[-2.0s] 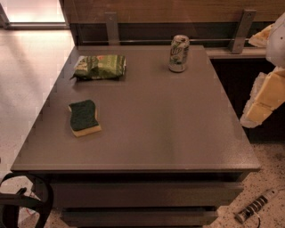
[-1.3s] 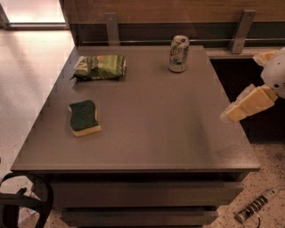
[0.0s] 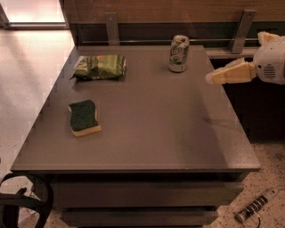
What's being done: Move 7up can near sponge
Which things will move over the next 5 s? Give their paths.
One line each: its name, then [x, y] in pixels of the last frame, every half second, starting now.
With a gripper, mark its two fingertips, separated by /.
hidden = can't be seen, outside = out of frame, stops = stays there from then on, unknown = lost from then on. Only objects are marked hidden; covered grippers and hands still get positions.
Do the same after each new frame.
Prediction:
robot gripper: [208, 79]/[260, 34] [200, 70]/[247, 32] [191, 60]/[234, 30] [183, 55]/[222, 30] [175, 56]/[212, 33] [168, 57]/[202, 36] [166, 56]/[192, 38] [166, 53]/[181, 41] [167, 50]/[171, 44] [166, 51]/[170, 44] [170, 44]/[174, 37]

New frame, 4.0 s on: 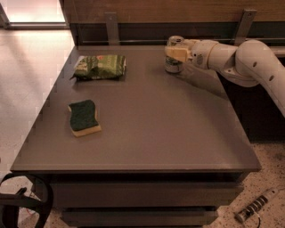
7up can: [175, 55] [174, 55] [178, 49] [185, 41] [183, 47] [173, 62] [154, 79] [139, 92] [134, 97] [130, 100] [128, 102]
robot gripper: [167, 50]/[171, 44] [166, 51]/[170, 44] [170, 44]/[174, 37] [176, 36]/[180, 28] [173, 44]/[177, 34] [163, 60]/[165, 49] [145, 79]/[146, 67] [131, 93]/[131, 80] [125, 98]/[125, 85] [121, 101]/[120, 89] [119, 102]/[117, 90]

